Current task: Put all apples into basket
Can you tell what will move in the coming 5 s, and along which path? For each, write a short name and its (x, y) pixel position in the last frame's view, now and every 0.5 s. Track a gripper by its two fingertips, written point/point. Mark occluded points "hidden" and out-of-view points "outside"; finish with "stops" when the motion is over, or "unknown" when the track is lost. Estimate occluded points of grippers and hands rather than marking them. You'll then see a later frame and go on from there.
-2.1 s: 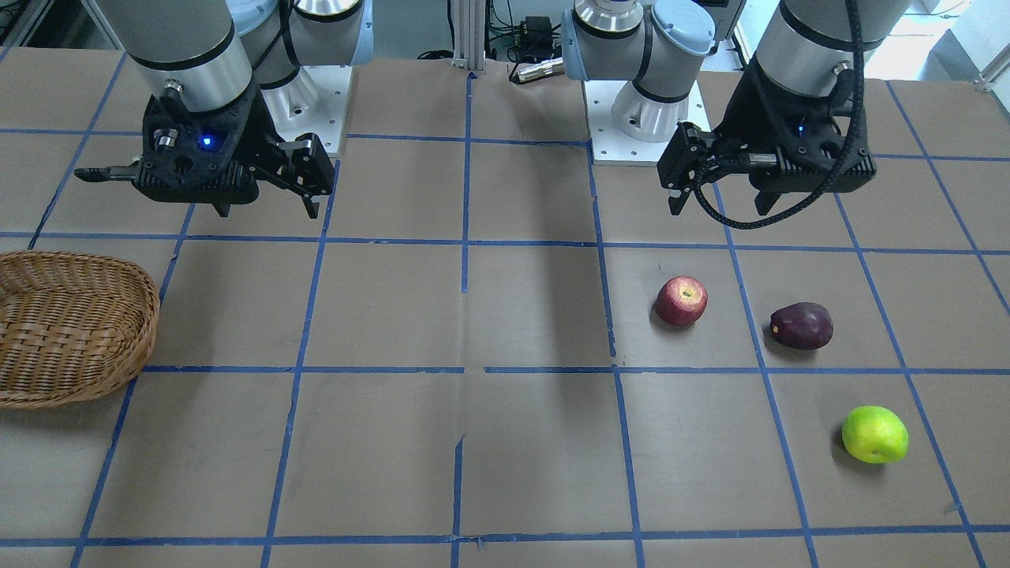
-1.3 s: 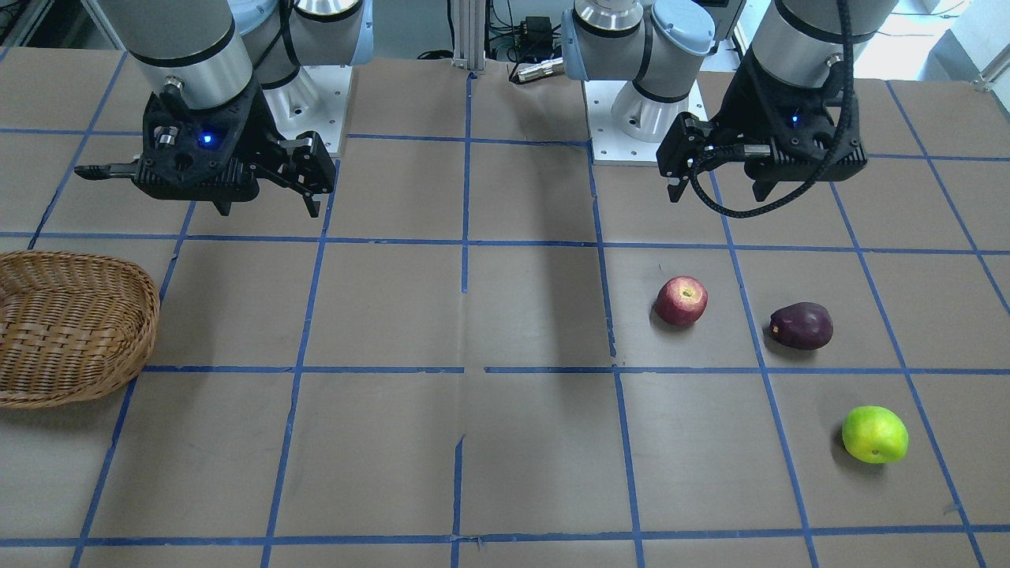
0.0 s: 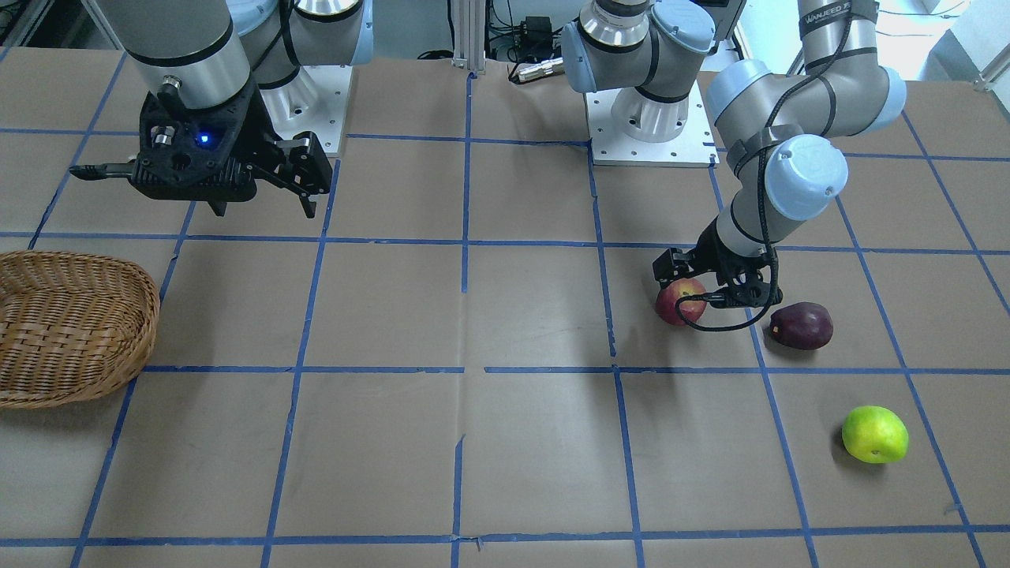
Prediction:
red apple: (680, 301) (686, 302) (637, 315) (552, 336) (505, 355) (463, 375) (461, 376) (461, 376) (461, 376) (460, 375) (417, 370)
robot's left gripper: (715, 281)/(663, 284) (714, 295)/(663, 298) (701, 312)/(659, 315) (581, 329)/(537, 330) (498, 342)/(453, 343) (487, 357)/(436, 359) (574, 354)/(510, 357) (756, 318)/(691, 318) (866, 304)/(807, 295) (852, 320)/(798, 311) (829, 327)/(779, 316)
robot's right gripper: (310, 212)/(228, 210) (309, 212)/(227, 210) (308, 211)/(226, 210) (309, 211)/(227, 210) (309, 212)/(228, 210) (309, 212)/(228, 211) (311, 214)/(230, 212) (345, 249)/(269, 245) (467, 364)/(401, 362) (493, 385)/(434, 383) (486, 380)/(431, 379)

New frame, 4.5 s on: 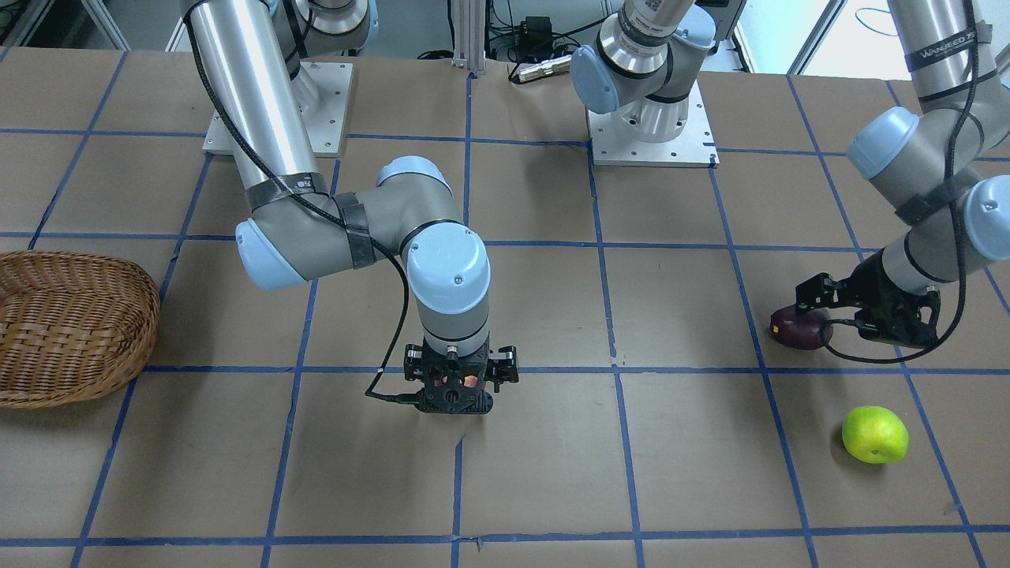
red apple: (461, 376) (418, 370) (375, 365) (332, 360) hidden hidden hidden hidden hidden hidden hidden
dark purple apple: (800, 327) (799, 330) (797, 333) (796, 336) (673, 348) (538, 361) (453, 372) stops
robot's left gripper: (853, 320)/(798, 311) (830, 327)/(779, 316) (817, 325)/(770, 316) (825, 331)/(776, 323) (659, 342)/(604, 341) (526, 353)/(471, 355) (477, 360)/(424, 364) (545, 369)/(484, 370) (729, 364)/(665, 360) (870, 367)/(807, 351) (918, 396)/(853, 378)
robot's right gripper: (493, 385)/(434, 383) (486, 381)/(431, 379) (478, 379)/(431, 379) (379, 357)/(325, 361) (160, 308)/(101, 316) (28, 296)/outside outside outside (60, 287)/outside (246, 320)/(177, 331) (416, 372)/(351, 378)

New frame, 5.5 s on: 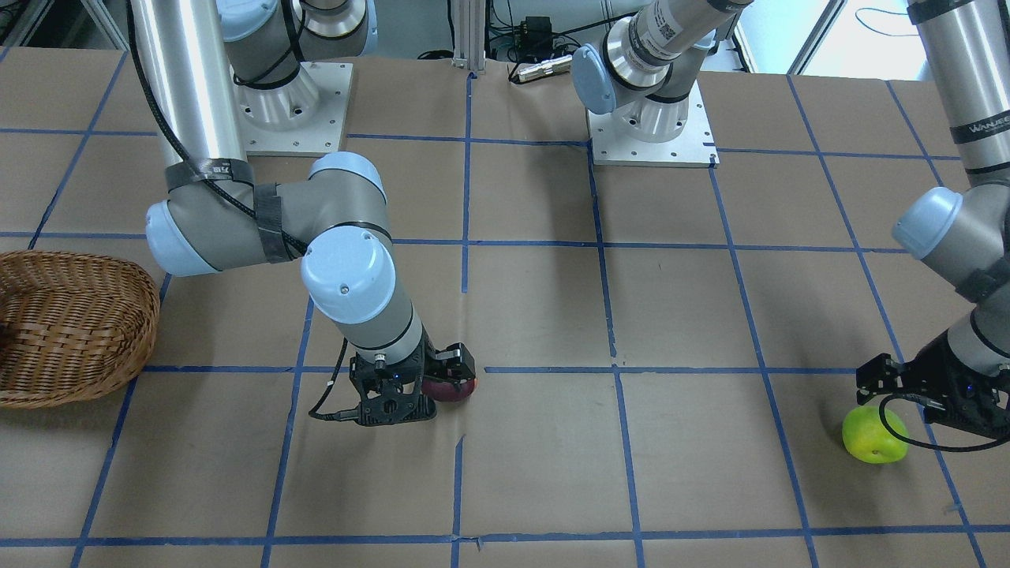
dark purple apple: (447, 376) (446, 378) (445, 380) (423, 378) (312, 360) (201, 342) (119, 334) (51, 331) hidden hidden hidden
green apple: (874, 434) (871, 432) (869, 431) (842, 426) (718, 413) (593, 399) (515, 390) (460, 384) (442, 380) stops
robot's left gripper: (923, 418)/(861, 400) (907, 437)/(847, 419) (905, 437)/(850, 421) (880, 426)/(826, 411) (769, 411)/(715, 402) (639, 392)/(585, 390) (503, 367)/(450, 371) (469, 366)/(418, 370) (482, 370)/(422, 374) (572, 349)/(501, 351) (718, 250)/(640, 247)
robot's right gripper: (456, 384)/(395, 391) (473, 380)/(414, 389) (474, 377)/(417, 386) (471, 373)/(418, 382) (435, 368)/(380, 375) (259, 348)/(199, 355) (95, 309)/(31, 319) (38, 315)/outside (51, 305)/outside (179, 304)/(112, 323) (331, 335)/(266, 344)

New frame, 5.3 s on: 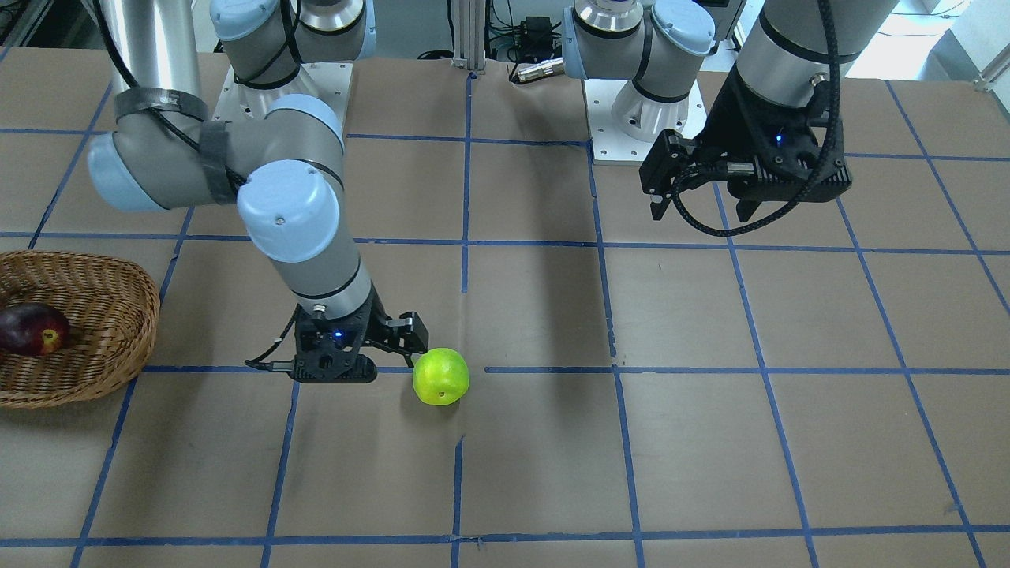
green apple: (440, 377) (441, 379) (440, 381) (436, 383) (318, 360) (135, 324) (104, 328) (92, 327) (108, 307) (110, 310) (113, 314)
robot's left gripper: (735, 218)/(657, 216) (760, 207)/(681, 208) stops
robot's right gripper: (404, 359)/(340, 361) (463, 368)/(405, 367) (467, 371)/(410, 370) (463, 377)/(411, 378) (382, 359)/(325, 360) (183, 315)/(119, 321) (100, 301)/(38, 309) (90, 278)/(22, 286) (129, 217)/(54, 219) (213, 198)/(133, 198) (227, 195)/(146, 196)

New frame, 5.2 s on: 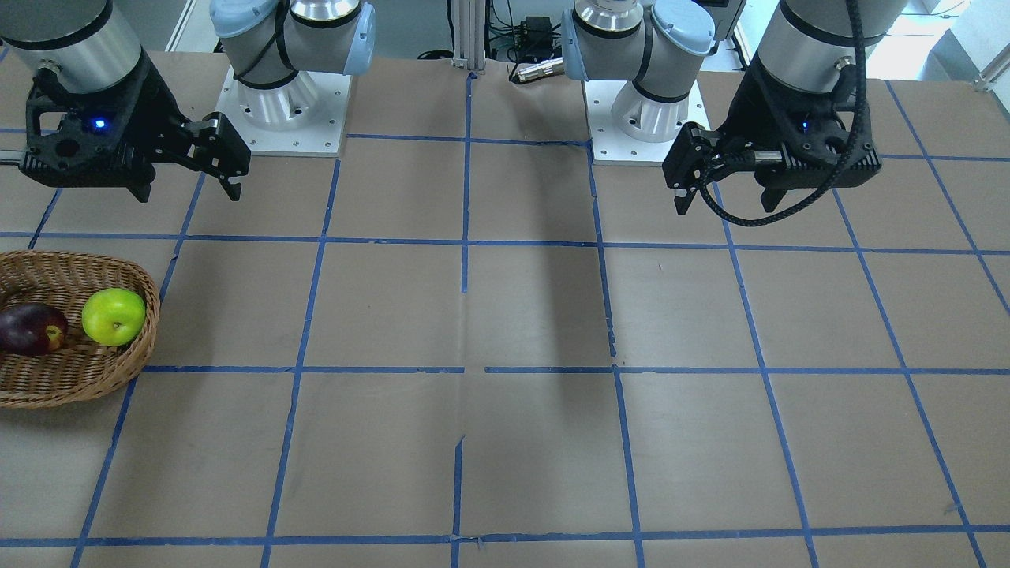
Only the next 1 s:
robot's right gripper: (236, 195)/(153, 196) (288, 204)/(206, 198) (307, 208)/(223, 202)

